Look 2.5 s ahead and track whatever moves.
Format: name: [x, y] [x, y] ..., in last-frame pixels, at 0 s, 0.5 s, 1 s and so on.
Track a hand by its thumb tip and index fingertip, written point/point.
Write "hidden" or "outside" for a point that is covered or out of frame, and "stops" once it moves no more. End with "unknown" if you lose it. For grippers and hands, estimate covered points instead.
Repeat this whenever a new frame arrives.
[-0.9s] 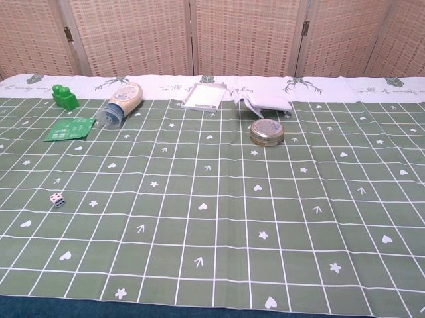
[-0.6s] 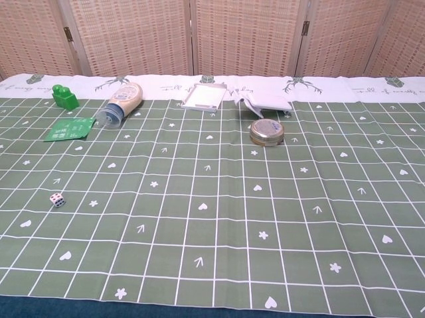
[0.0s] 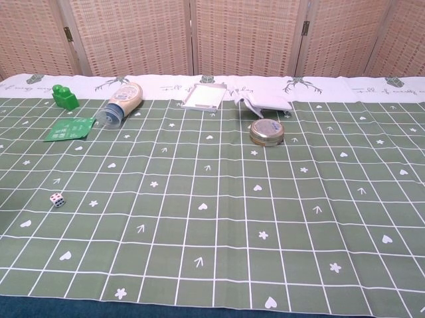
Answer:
small white die: [58, 200] [58, 200] [58, 200] [58, 199] [61, 184] [74, 131]
robot hand: outside [41, 189]/[58, 170] [48, 202]/[60, 188] [53, 204]/[61, 192] [60, 188]/[63, 177] [73, 137]/[76, 123]

